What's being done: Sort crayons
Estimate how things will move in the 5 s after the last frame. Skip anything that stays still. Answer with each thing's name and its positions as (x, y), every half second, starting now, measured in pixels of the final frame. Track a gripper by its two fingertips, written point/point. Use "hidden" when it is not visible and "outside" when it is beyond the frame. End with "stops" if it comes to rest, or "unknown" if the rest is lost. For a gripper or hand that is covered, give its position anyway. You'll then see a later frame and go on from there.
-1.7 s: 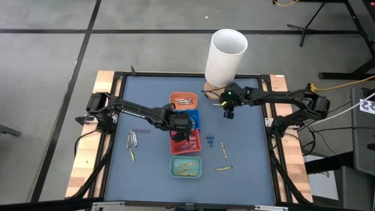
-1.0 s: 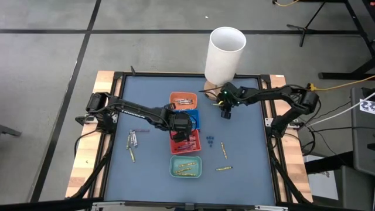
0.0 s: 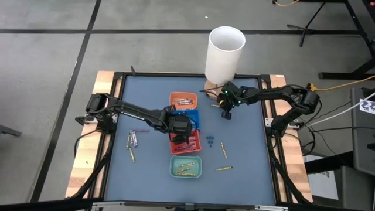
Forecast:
yellow crayon: (219, 107) (221, 113) (220, 119) (210, 119) (197, 115) (193, 116) (192, 116) (190, 117) stops
robot's left gripper: (180, 121)/(181, 125) (180, 126)/(181, 130) (177, 126)/(178, 130) (176, 128)/(177, 132) stops
robot's right gripper: (219, 108)/(219, 108) (222, 113)/(222, 113) (221, 120)/(221, 119) (212, 118)/(212, 117) (197, 115)/(197, 115) (192, 116)/(192, 116) (192, 116)/(192, 116) (192, 117)/(192, 112) (201, 114)/(201, 109) (206, 118)/(207, 114) (199, 119)/(201, 115)

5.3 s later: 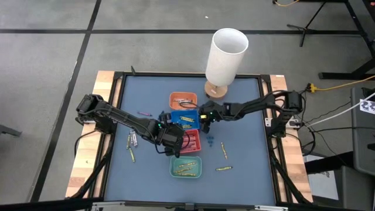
robot's left gripper: (176, 130)/(177, 134) (176, 130)/(177, 134) (176, 130)/(177, 134) (176, 130)/(177, 134) (176, 130)/(177, 134) (176, 129)/(177, 133) (166, 128)/(167, 132) (154, 133)/(156, 137) (143, 123)/(145, 126) (144, 109)/(147, 112) (147, 106)/(148, 109)
robot's right gripper: (197, 120)/(198, 116) (199, 121)/(200, 117) (204, 118)/(206, 114) (201, 123)/(202, 119) (205, 121)/(207, 118) (206, 121)/(207, 119) (207, 120)/(207, 120) (207, 118)/(207, 117) (195, 129)/(195, 129) (183, 139)/(183, 138) (181, 139)/(181, 138)

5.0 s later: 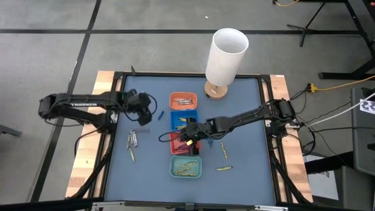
robot's left gripper: (147, 106)/(148, 109) (147, 109)/(148, 112) (149, 112)/(149, 115) (150, 112)/(149, 116) (151, 114)/(151, 118) (151, 116)/(151, 117) (151, 116)/(151, 117) (155, 117)/(155, 117) (167, 116)/(167, 117) (183, 130)/(183, 130) (188, 143)/(188, 143)
robot's right gripper: (181, 139)/(181, 138) (181, 139)/(181, 138) (181, 141)/(181, 137) (187, 141)/(186, 135) (205, 136)/(204, 130) (220, 135)/(221, 129) (223, 136)/(223, 131) (221, 137)/(222, 131) (221, 137)/(222, 131) (221, 137)/(222, 131) (222, 140)/(222, 135)

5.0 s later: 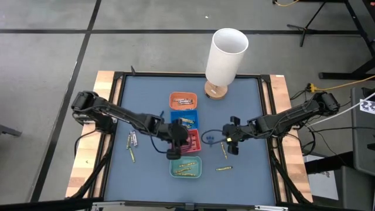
yellow-green crayon: (224, 151) (224, 151) (224, 151) (224, 151) (224, 151) (223, 150) (224, 151) (214, 149) (196, 158) (187, 163) (187, 162)
robot's left gripper: (188, 143)/(188, 143) (189, 140)/(189, 140) (188, 138)/(189, 142) (188, 138)/(189, 142) (188, 138)/(188, 142) (188, 138)/(188, 142) (188, 138)/(188, 141) (188, 136)/(188, 140) (187, 136)/(187, 139) (181, 132)/(181, 136) (158, 127)/(159, 131)
robot's right gripper: (222, 140)/(222, 135) (221, 140)/(223, 136) (222, 143)/(224, 139) (223, 148)/(226, 144) (221, 150)/(225, 146) (223, 148)/(223, 148) (222, 148)/(222, 148) (213, 144)/(213, 144) (196, 159)/(196, 158) (189, 165)/(189, 164) (188, 168)/(188, 164)

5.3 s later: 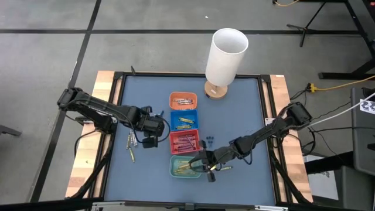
robot's left gripper: (155, 127)/(155, 130) (145, 129)/(145, 133) (143, 129)/(143, 132) (144, 130)/(144, 133) (145, 130)/(145, 133) (145, 131)/(145, 132) (153, 131)/(153, 131) (174, 131)/(174, 131) (185, 137)/(185, 138) (186, 142)/(186, 143) (186, 139)/(187, 142)
robot's right gripper: (190, 168)/(189, 163) (204, 159)/(203, 154) (212, 153)/(211, 148) (224, 148)/(223, 143) (231, 137)/(231, 132) (231, 136)/(231, 131) (231, 136)/(231, 131) (231, 136)/(231, 131) (231, 136)/(231, 131) (228, 134)/(229, 130) (224, 121)/(226, 117)

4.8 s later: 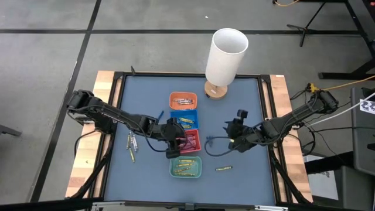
robot's right gripper: (224, 127)/(225, 123) (220, 114)/(223, 111) (209, 112)/(211, 110) (201, 119)/(203, 116) (194, 120)/(196, 117) (196, 120)/(198, 118) (197, 120)/(199, 118) (196, 123)/(198, 120) (198, 123)/(201, 121) (200, 125)/(202, 123) (202, 123)/(202, 123)

